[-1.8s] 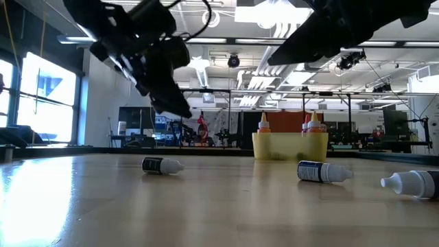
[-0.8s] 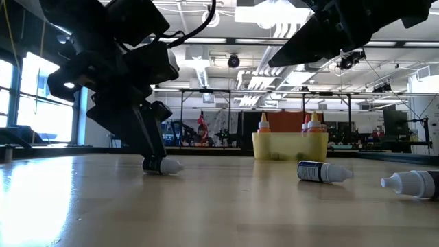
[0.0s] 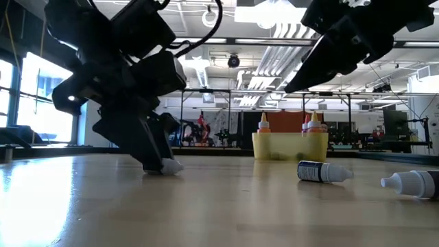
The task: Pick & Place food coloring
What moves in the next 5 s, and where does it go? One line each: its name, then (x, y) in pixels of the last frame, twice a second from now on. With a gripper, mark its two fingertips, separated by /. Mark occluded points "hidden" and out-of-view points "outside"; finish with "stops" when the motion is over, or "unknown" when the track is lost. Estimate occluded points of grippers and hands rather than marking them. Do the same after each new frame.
black-labelled food coloring bottle: (163, 166) (163, 166) (229, 113) (274, 79) (286, 105) (290, 153) stops
robot's left gripper: (166, 171)/(153, 169) (170, 174)/(158, 174) (230, 128)/(227, 132) (279, 81)/(280, 82) (294, 107)/(297, 110) (291, 111)/(295, 115) (278, 83)/(283, 92) (210, 34)/(216, 42) (179, 72)/(185, 76) (221, 78)/(221, 75) (220, 80)/(219, 77)
robot's right gripper: (291, 85)/(286, 89) (298, 87)/(290, 91) (407, 137)/(390, 146) outside/(433, 142) (392, 99)/(392, 103) (373, 78)/(372, 87) (365, 73)/(363, 81) (341, 78)/(340, 83) (316, 74)/(311, 81) (289, 93)/(281, 98) (291, 127)/(279, 134)

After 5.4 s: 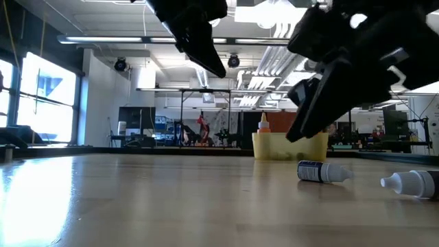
blue-labelled food coloring bottle: (324, 172) (324, 172) (327, 172) (329, 172) (305, 134) (290, 127) (285, 147) (283, 155) stops
brown-labelled food coloring bottle: (420, 185) (420, 185) (420, 185) (420, 185) (420, 185) (420, 185) (420, 185) (420, 185) (420, 185) (420, 185) (411, 182)
robot's right gripper: (305, 132)/(290, 137) (314, 135)/(306, 139) (325, 186)/(315, 183) (321, 187)/(314, 184) (294, 158)/(293, 155) (285, 108)/(287, 104) (281, 127)/(284, 123) (269, 82)/(271, 82) (317, 75)/(310, 85) (418, 154)/(384, 155) outside/(404, 183)

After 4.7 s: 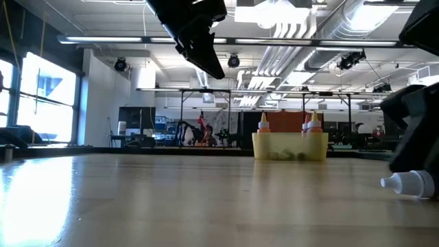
brown-labelled food coloring bottle: (420, 185) (405, 180) (323, 127) (297, 98) (288, 113) (291, 154) stops
robot's left gripper: (219, 78)/(222, 78) (219, 78)/(222, 78) (219, 78)/(222, 78) (219, 78)/(222, 78) (219, 78)/(222, 78) (185, 63)/(189, 67) (127, 42)/(132, 42) (116, 38)/(115, 30) (117, 52)/(113, 43) (119, 68)/(112, 60) (119, 69)/(112, 62)
robot's right gripper: (430, 166)/(395, 165) (412, 193)/(392, 188) (318, 148)/(316, 146) (295, 84)/(299, 81) (284, 116)/(288, 113) (279, 75)/(282, 74) (319, 45)/(320, 48) (341, 35)/(339, 42) (344, 43)/(341, 51) (343, 59)/(337, 66) (342, 63)/(336, 70)

